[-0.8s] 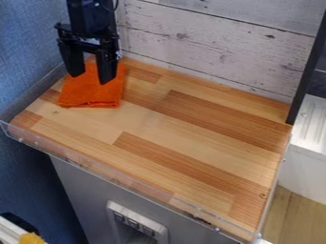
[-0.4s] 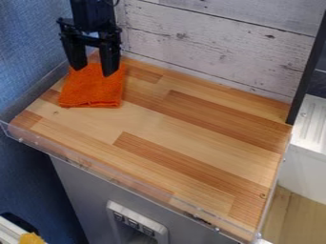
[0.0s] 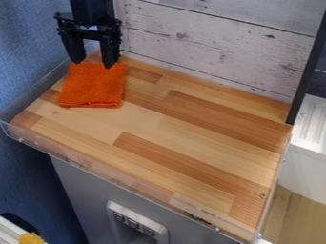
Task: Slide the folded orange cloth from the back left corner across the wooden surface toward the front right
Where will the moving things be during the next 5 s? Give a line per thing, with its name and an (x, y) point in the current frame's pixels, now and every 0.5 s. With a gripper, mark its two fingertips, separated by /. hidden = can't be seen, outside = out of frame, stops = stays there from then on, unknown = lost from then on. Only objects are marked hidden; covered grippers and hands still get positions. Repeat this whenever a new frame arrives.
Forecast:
folded orange cloth: (94, 86) (94, 86) (94, 86) (94, 86) (94, 85) (94, 85) (102, 98) (125, 119) (154, 137) (172, 147) (183, 153)
black robot gripper: (78, 63)/(108, 67) (76, 59)/(108, 63) (75, 58)/(106, 62) (87, 65)/(102, 67) (97, 74)/(102, 74) (101, 81)/(106, 81) (112, 96)/(117, 96) (145, 125)/(150, 126) (183, 149)/(188, 151) (200, 162)/(205, 163) (210, 169)/(215, 171)

